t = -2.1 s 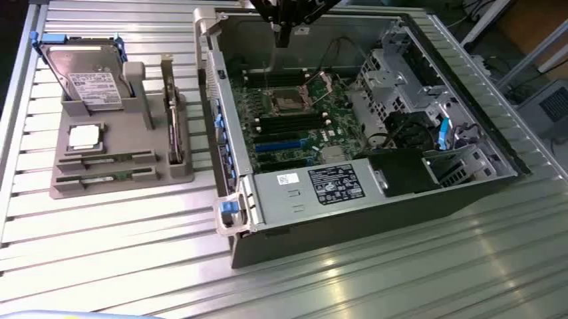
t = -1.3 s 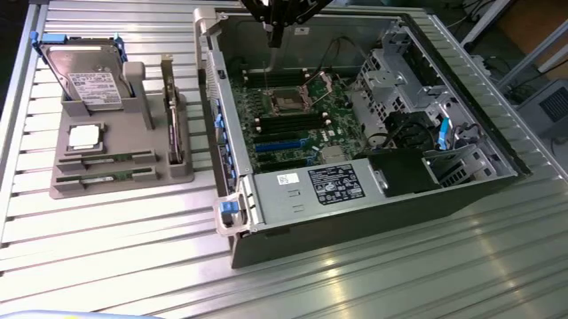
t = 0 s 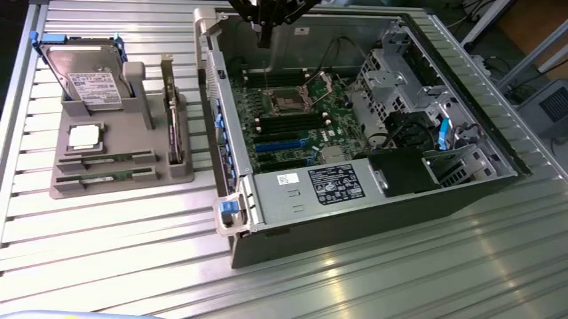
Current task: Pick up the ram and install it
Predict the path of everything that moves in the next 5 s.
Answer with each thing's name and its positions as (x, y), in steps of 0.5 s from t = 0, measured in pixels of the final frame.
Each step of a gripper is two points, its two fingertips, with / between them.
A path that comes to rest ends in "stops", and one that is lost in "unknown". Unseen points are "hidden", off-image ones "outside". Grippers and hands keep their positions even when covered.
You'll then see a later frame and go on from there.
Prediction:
gripper: (246, 99)/(246, 99) (244, 99)/(244, 99) (240, 99)/(240, 99) (236, 99)/(236, 99) (231, 99)/(231, 99) (227, 99)/(227, 99) (224, 99)/(224, 99) (220, 98)/(220, 98) (216, 98)/(216, 98) (211, 98)/(211, 98) (206, 98)/(206, 98)

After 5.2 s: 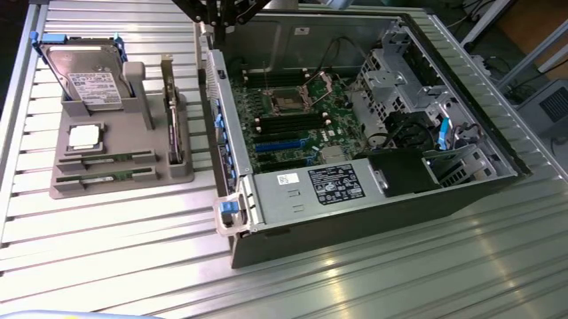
gripper: (204, 98)/(204, 98) (200, 98)/(199, 98) (195, 98)/(195, 98) (188, 98)/(188, 98) (184, 98)/(184, 98) (177, 98)/(177, 98) (171, 97)/(171, 97) (166, 97)/(166, 97) (158, 97)/(158, 97) (150, 97)/(150, 97) (141, 97)/(141, 97)

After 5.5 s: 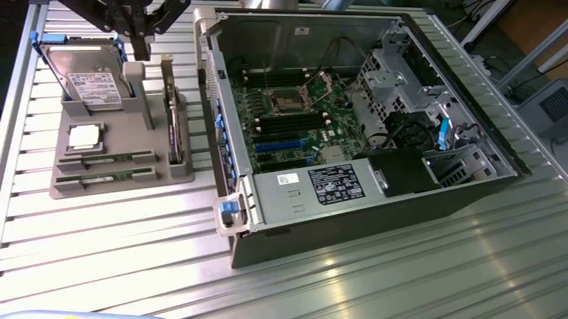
gripper: (136, 103)/(136, 103) (133, 107)/(133, 107) (121, 112)/(121, 112) (113, 117)/(113, 117) (109, 122)/(109, 122) stops

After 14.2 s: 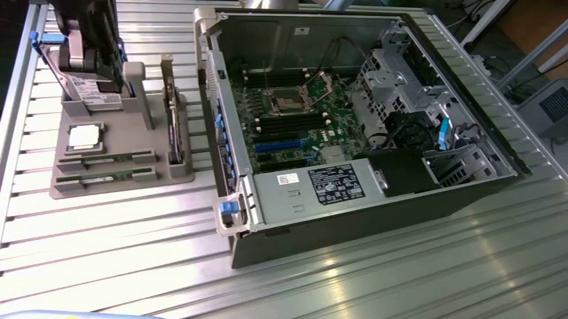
gripper: (101, 126)/(101, 126) (105, 120)/(96, 132) (106, 118)/(95, 134) (107, 120)/(96, 135) (109, 123)/(98, 139) (110, 125)/(99, 140) (111, 126)/(100, 142) (111, 128)/(100, 144) (112, 129)/(101, 145) stops

